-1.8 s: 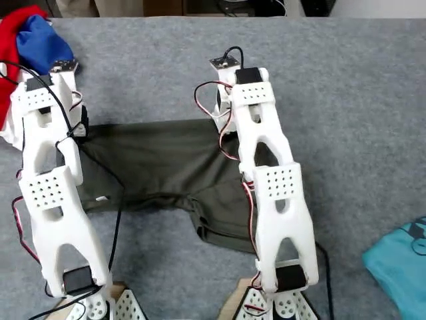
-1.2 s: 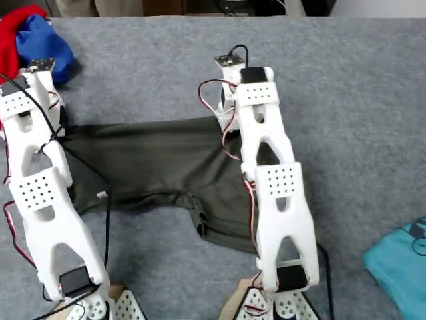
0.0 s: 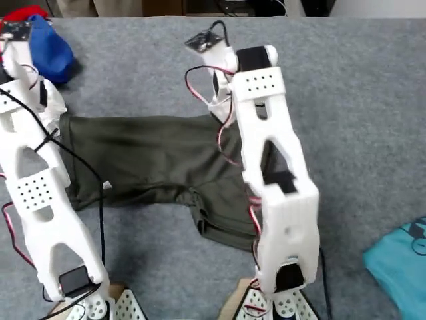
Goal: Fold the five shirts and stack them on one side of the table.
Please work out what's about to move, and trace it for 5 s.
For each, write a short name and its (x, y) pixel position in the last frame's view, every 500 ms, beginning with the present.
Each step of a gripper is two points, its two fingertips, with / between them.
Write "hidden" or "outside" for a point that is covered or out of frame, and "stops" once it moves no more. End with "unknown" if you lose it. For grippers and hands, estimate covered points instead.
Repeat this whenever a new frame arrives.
dark olive green shirt: (178, 170) (178, 170) (178, 170) (178, 170) (178, 171) (176, 170) (169, 163) (166, 159) stops
left gripper: (52, 123)/(42, 126) (45, 134)/(35, 137) (64, 170)/(55, 173) (54, 177)/(46, 180) (44, 183)/(36, 187) (36, 189)/(28, 193) stops
right gripper: (226, 129)/(242, 123) (233, 188)/(244, 177) (216, 233)/(224, 216) (216, 234)/(223, 221) (217, 235)/(221, 226) (219, 228)/(222, 223) (226, 190)/(229, 186) (229, 163)/(233, 158) (229, 148)/(233, 142) (223, 157)/(231, 145) (208, 160)/(218, 148)

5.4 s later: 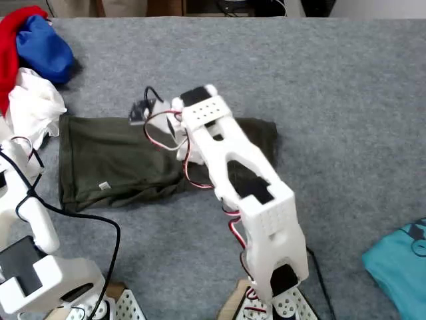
dark olive green shirt: (164, 158) (164, 158) (164, 158) (164, 158) (164, 158) (164, 158) (164, 158) (167, 157) (184, 155) (205, 155) (214, 154)
left gripper: (36, 190)/(28, 194) (53, 175)/(41, 181) (69, 159)/(53, 167) (76, 159)/(55, 167) (75, 159)/(55, 167) (73, 164)/(61, 168) (73, 163)/(69, 166) (78, 158)/(73, 161) (110, 147)/(104, 149) (166, 147)/(160, 146) (210, 146)/(205, 145)
right gripper: (196, 162)/(207, 150) (217, 153)/(228, 141) (238, 143)/(249, 133) (243, 159)/(254, 147) (245, 168)/(256, 156) (245, 168)/(256, 156) (246, 168)/(256, 156) (245, 167)/(256, 155) (287, 164)/(299, 154) (345, 179)/(359, 173) (361, 185)/(376, 181)

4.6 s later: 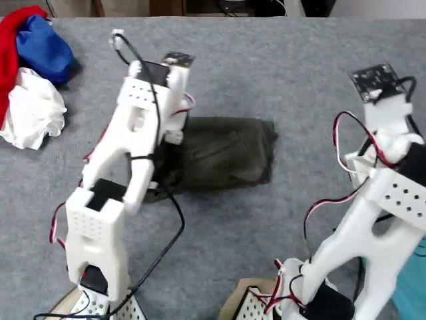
dark olive green shirt: (208, 155) (215, 154) (219, 152) (222, 152) (222, 156) stops
left gripper: (173, 147)/(168, 146) (216, 146)/(211, 144) (242, 150)/(236, 148) (257, 154)/(252, 152) (271, 162)/(259, 156) (209, 128)/(199, 125) (142, 123)/(134, 122) (123, 133)/(115, 133) (122, 145)/(114, 146) (121, 157)/(113, 158) (120, 160)/(113, 161)
right gripper: (353, 181)/(367, 176) (363, 186)/(377, 182) (365, 187)/(380, 183) (365, 187)/(380, 183) (363, 189)/(378, 185) (321, 176)/(335, 170) (264, 151)/(278, 144) (242, 146)/(256, 138) (233, 148)/(247, 140) (225, 150)/(239, 142) (223, 155)/(236, 148)

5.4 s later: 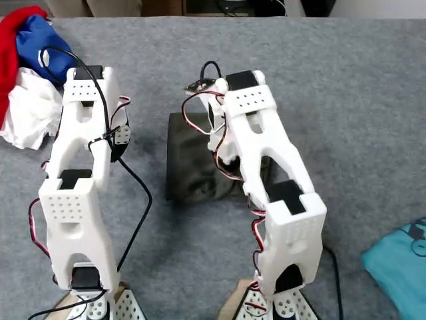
left gripper: (120, 160)/(113, 161) (123, 161)/(115, 162) (123, 138)/(114, 139) (153, 128)/(143, 126) (176, 122)/(163, 119) (181, 120)/(167, 117) (183, 127)/(170, 125) (184, 126)/(170, 123) (166, 127)/(153, 125) (169, 117)/(156, 115) (182, 128)/(168, 125)
right gripper: (228, 169)/(239, 163) (236, 191)/(247, 185) (265, 185)/(275, 181) (270, 153)/(282, 149) (258, 128)/(271, 124) (245, 136)/(257, 132) (243, 137)/(255, 132) (248, 133)/(260, 129) (249, 131)/(262, 126) (256, 130)/(268, 126) (268, 125)/(281, 121)

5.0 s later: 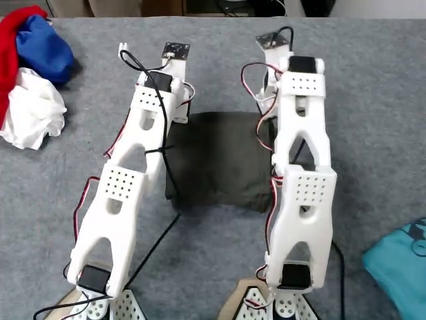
dark olive green shirt: (221, 160) (221, 160) (221, 160) (221, 160) (221, 160) (221, 160) (221, 160) (223, 156) (232, 141) (242, 132) (242, 132)
left gripper: (182, 128)/(168, 125) (180, 127)/(167, 124) (179, 125)/(165, 122) (175, 124)/(162, 120) (169, 121)/(156, 118) stops
right gripper: (268, 125)/(281, 121) (270, 136)/(283, 133) (272, 147)/(285, 145) (264, 163)/(279, 164) (240, 186)/(260, 191) (232, 188)/(255, 198) (236, 188)/(251, 196) (248, 180)/(254, 183) (267, 149)/(273, 151) (276, 131)/(285, 133) (272, 125)/(292, 130)

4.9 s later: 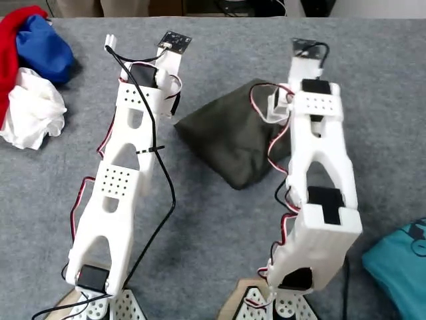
dark olive green shirt: (242, 132) (242, 132) (242, 132) (248, 132) (276, 135) (305, 137) (337, 137) (378, 143) (400, 205) (403, 242) (406, 252)
left gripper: (170, 121)/(158, 117) (170, 121)/(158, 117) (169, 121)/(157, 117) (166, 119)/(153, 116) (165, 119)/(153, 116) (165, 119)/(153, 116) (165, 119)/(152, 116) (165, 117)/(152, 114) (164, 112)/(151, 109) (167, 122)/(154, 118) (165, 130)/(152, 125)
right gripper: (274, 126)/(293, 130) (267, 120)/(288, 131) (262, 116)/(284, 133) (268, 120)/(286, 136) (298, 115)/(311, 128) (329, 111)/(337, 119) (361, 106)/(365, 112) (400, 119)/(404, 125) (423, 187)/(425, 193) outside outside

